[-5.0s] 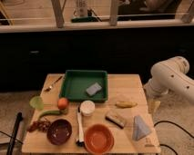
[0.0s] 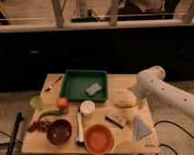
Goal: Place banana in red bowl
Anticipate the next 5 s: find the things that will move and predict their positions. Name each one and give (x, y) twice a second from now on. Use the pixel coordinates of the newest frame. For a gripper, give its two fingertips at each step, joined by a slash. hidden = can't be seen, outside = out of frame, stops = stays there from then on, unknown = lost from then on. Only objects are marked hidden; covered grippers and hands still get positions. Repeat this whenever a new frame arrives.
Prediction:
yellow banana: (126, 104) (126, 104) (126, 104) (126, 104) (126, 104) (126, 104) (126, 104) (127, 102) (128, 99) (130, 97) (131, 95)
robot's right gripper: (139, 110)/(129, 92) (139, 111)/(128, 94) (138, 112)/(128, 95) (138, 113)/(128, 96) (138, 114)/(128, 97) (135, 111)/(124, 95) (132, 112)/(123, 99) (129, 108)/(125, 103) (129, 106)/(128, 105) (131, 100)/(131, 99) (132, 95)/(131, 94)

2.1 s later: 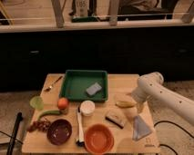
yellow banana: (126, 104) (126, 104) (127, 103) (128, 101) (129, 99) (130, 97) (130, 95) (128, 99) (125, 103) (123, 107) (120, 111)
robot's right gripper: (138, 113)/(127, 96) (134, 111)/(124, 95) (131, 112)/(123, 100) (128, 107)/(126, 104) (129, 106)/(128, 105) (132, 98)/(131, 97) (131, 95)/(130, 94) (128, 100)/(127, 99) (126, 104)/(125, 103) (123, 108)/(122, 107) (121, 111)/(120, 110)

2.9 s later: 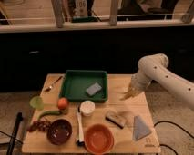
yellow banana: (131, 95) (128, 98) (126, 102) (123, 106) (121, 110) (119, 114) (116, 117) (114, 121) (111, 125) (109, 129) (106, 132)
robot's right gripper: (132, 95)/(131, 94) (129, 100)/(128, 99) (126, 103)/(125, 102) (123, 107)/(122, 106) (121, 110)/(120, 109) (119, 115)/(118, 114) (118, 119)/(117, 118) (115, 124)/(115, 122) (112, 127)/(111, 125) (113, 129)/(112, 128) (111, 130)/(110, 129)

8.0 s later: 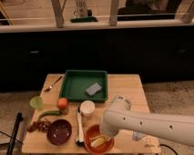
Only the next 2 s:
robot's right gripper: (105, 137)/(104, 136) (105, 138)/(103, 135) (109, 142)/(98, 130) (112, 144)/(95, 126) (113, 143)/(95, 125)

